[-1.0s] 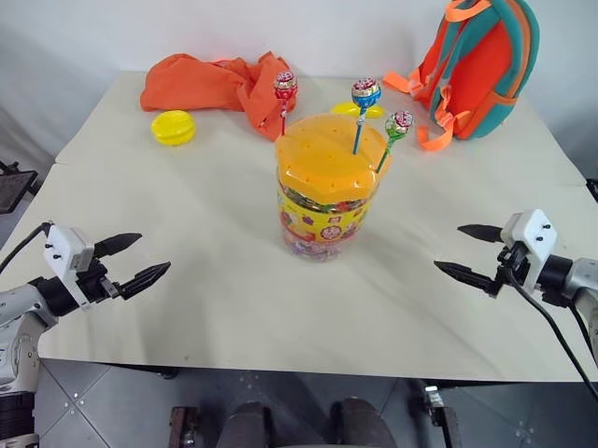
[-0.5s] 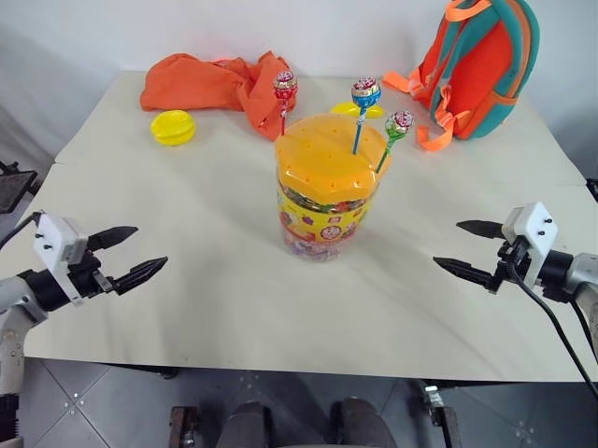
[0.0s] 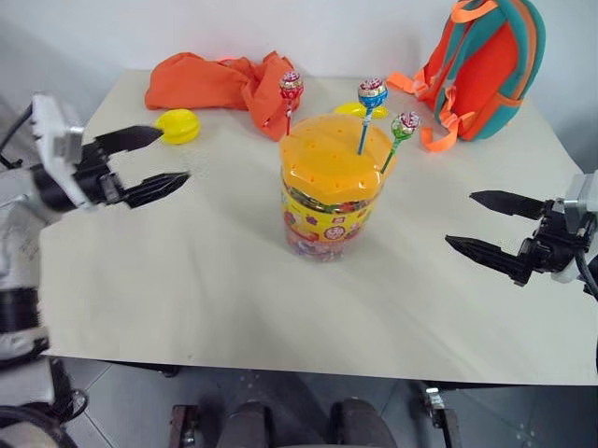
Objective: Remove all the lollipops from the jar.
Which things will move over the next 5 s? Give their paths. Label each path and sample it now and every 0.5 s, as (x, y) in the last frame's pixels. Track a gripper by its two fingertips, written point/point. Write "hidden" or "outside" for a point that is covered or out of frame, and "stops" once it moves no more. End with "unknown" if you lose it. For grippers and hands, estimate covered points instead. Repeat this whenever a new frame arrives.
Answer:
red lollipop: (291, 99) (291, 97) (299, 97) (264, 107) (160, 157) (112, 239) (117, 239) (117, 239) (110, 243) stops
green lollipop: (399, 138) (401, 138) (411, 137) (414, 138) (407, 137) (420, 138) (422, 137) (422, 137) (412, 137) (416, 135) (442, 151)
blue lollipop: (370, 110) (371, 109) (384, 111) (388, 111) (378, 110) (391, 111) (392, 111) (392, 111) (382, 110) (388, 111) (388, 109)
left gripper: (163, 132)/(191, 175) (278, 90)/(290, 133) (298, 102)/(304, 119) (269, 112)/(271, 118) (163, 160)/(164, 163) (121, 240)/(122, 245) (140, 202)/(143, 207) (214, 112)/(237, 146) (218, 128)/(222, 181) (209, 153)/(215, 202) (205, 154)/(209, 204)
right gripper: (469, 195)/(445, 237) (478, 189)/(448, 233) (489, 194)/(454, 239) (495, 189)/(459, 235) (497, 179)/(463, 225) (468, 170)/(442, 217) (467, 175)/(442, 220) (474, 165)/(444, 215) (429, 137)/(401, 176) (389, 146)/(380, 160) (417, 166)/(414, 171)

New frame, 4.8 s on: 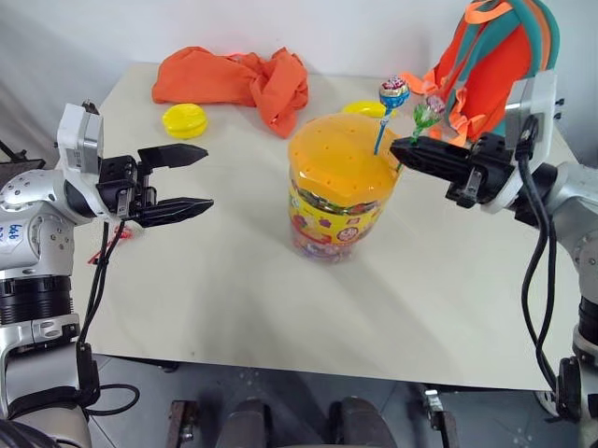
green lollipop: (421, 127) (472, 188) (496, 234) (482, 246) (474, 244) (477, 245) (476, 245) (476, 245) (472, 242) (475, 244) (477, 245)
blue lollipop: (390, 109) (384, 109) (385, 108) (387, 108) (383, 108) (389, 108) (399, 81) (469, 103) (524, 212) (531, 262) (530, 274)
left gripper: (208, 152)/(214, 202) (199, 157)/(202, 208) (187, 159)/(191, 210) (181, 154)/(187, 205) (185, 145)/(191, 196) (182, 149)/(189, 200) (180, 150)/(187, 202) (180, 151)/(187, 202) (180, 163)/(187, 213) (173, 188)/(186, 224) (168, 192)/(185, 226)
right gripper: (392, 143)/(389, 148) (455, 200)/(453, 204) (488, 242)/(486, 245) (488, 229)/(474, 243) (470, 152)/(442, 185) (393, 140)/(381, 161) (369, 105)/(365, 116) (448, 121)/(446, 125) (515, 222)/(513, 225) (529, 264)/(526, 267) (521, 221)/(488, 238)

